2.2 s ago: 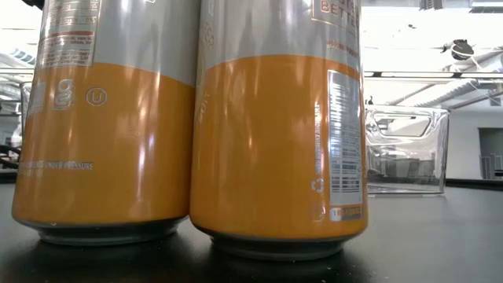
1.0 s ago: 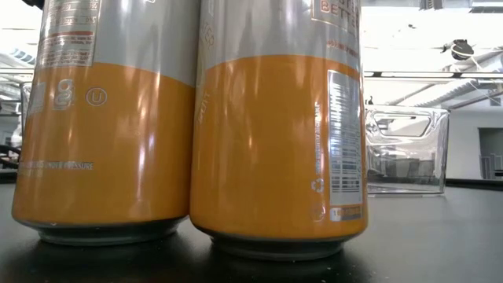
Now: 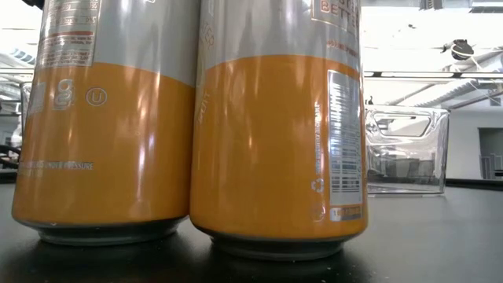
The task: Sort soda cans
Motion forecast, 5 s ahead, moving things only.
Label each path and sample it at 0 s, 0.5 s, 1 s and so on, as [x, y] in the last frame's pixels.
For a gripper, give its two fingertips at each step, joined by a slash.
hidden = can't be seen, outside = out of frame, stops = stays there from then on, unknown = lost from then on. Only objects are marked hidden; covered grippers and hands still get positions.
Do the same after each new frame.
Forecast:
slim silver can with blue band: hidden hidden [498, 69] [462, 43] [416, 52] hidden hidden hidden hidden hidden hidden
robot's right gripper: outside outside outside outside/[501, 10] [416, 10]/[431, 34] [368, 46]/[383, 61] [346, 73]/[360, 78] [342, 93]/[355, 94] [350, 114]/[363, 115] [345, 115]/[360, 118] [345, 115]/[361, 118]

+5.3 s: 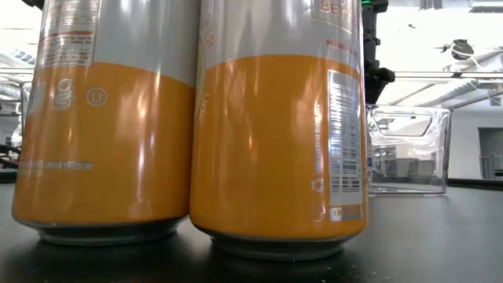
robot's left gripper: [113, 12]/outside [113, 12]/outside [112, 12]/[102, 0] [111, 17]/[100, 5] [111, 17]/[100, 5] [115, 20]/[105, 9] [115, 20]/[106, 9] [115, 20]/[106, 9] [115, 20]/[106, 9] [117, 22]/[109, 11] [119, 23]/[111, 13]
robot's right gripper: [347, 115]/[363, 118] [340, 102]/[357, 106] [350, 52]/[371, 62] outside/[409, 13] outside outside outside outside outside outside outside

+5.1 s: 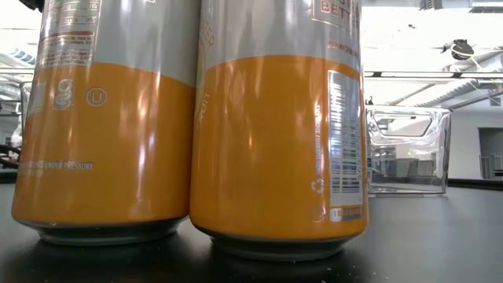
slim silver can with blue band: hidden hidden hidden [382, 50] [358, 82] hidden hidden hidden hidden hidden hidden
robot's right gripper: outside outside outside [381, 19]/[385, 37] [355, 84]/[351, 92] [324, 107]/[320, 109] [319, 124]/[315, 124] [320, 126]/[315, 126] [317, 125]/[312, 125] [315, 117]/[311, 116] [291, 54]/[298, 62]

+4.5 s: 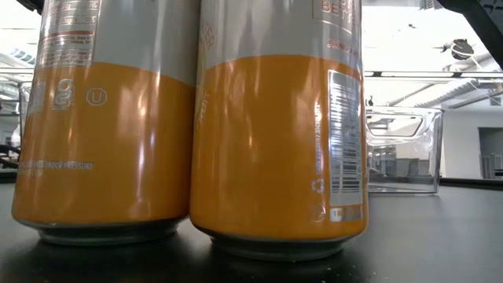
orange and silver can: [279, 122] [279, 122] [279, 122] [279, 122] [279, 122] [279, 122] [279, 122] [278, 123] [273, 121] [265, 117] [274, 120]
orange and silver can: [110, 118] [110, 118] [110, 118] [110, 118] [110, 118] [110, 118] [110, 118] [109, 118] [105, 116] [99, 113] [112, 117]
robot's right gripper: [315, 117]/[311, 116] [291, 54]/[298, 62] outside/[310, 17] outside outside outside outside/[285, 9] outside/[276, 42] outside/[266, 35] outside/[253, 25] outside/[262, 37]

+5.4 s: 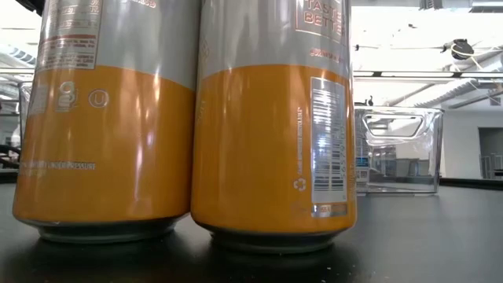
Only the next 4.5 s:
orange and silver can: [274, 120] [275, 120] [275, 119] [292, 75] [277, 6] [270, 65] [268, 112] [265, 141] [264, 145] [261, 137]
robot's right gripper: outside/[263, 35] outside/[262, 48] outside/[272, 61] outside/[285, 35] outside [262, 43]/[278, 59] [255, 94]/[265, 102] [257, 129]/[264, 134] [256, 127]/[262, 133] [254, 116]/[261, 123]

